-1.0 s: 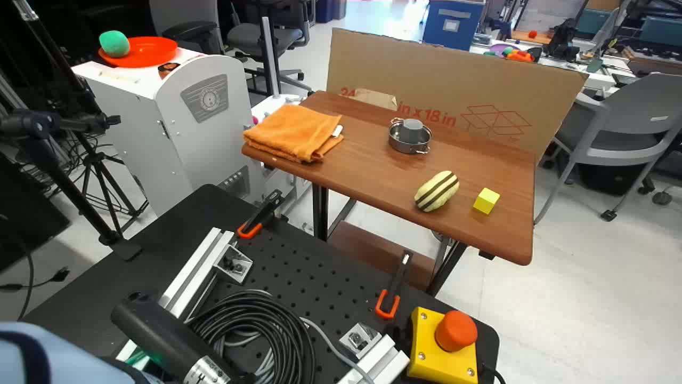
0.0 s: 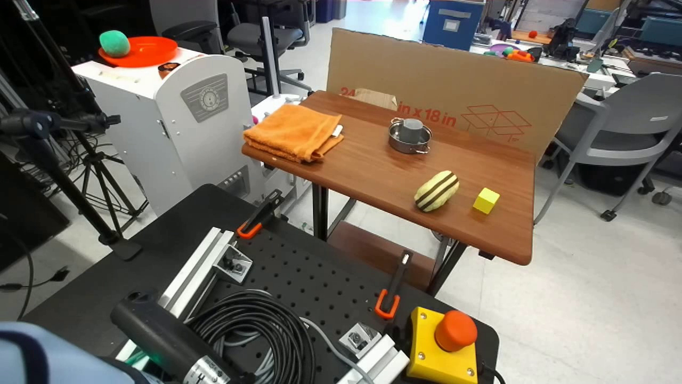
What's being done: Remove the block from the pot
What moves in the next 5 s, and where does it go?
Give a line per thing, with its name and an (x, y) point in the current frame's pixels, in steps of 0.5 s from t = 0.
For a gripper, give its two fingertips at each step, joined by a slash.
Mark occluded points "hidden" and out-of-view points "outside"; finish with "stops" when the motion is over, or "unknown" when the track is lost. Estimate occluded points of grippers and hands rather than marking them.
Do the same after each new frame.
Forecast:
gray cylindrical block: (411, 134) (411, 134) (411, 134) (411, 134) (411, 134) (412, 134) (414, 129) (414, 115) (403, 118) (380, 144) (367, 159)
gripper: outside (449, 48)/(393, 31) (461, 80)/(418, 65) (447, 121)/(411, 106) (430, 129)/(396, 116) (421, 139)/(395, 129) (422, 137)/(408, 132) (429, 109)/(411, 105) (413, 121)/(393, 117) (382, 153)/(366, 148) (387, 157)/(353, 147)

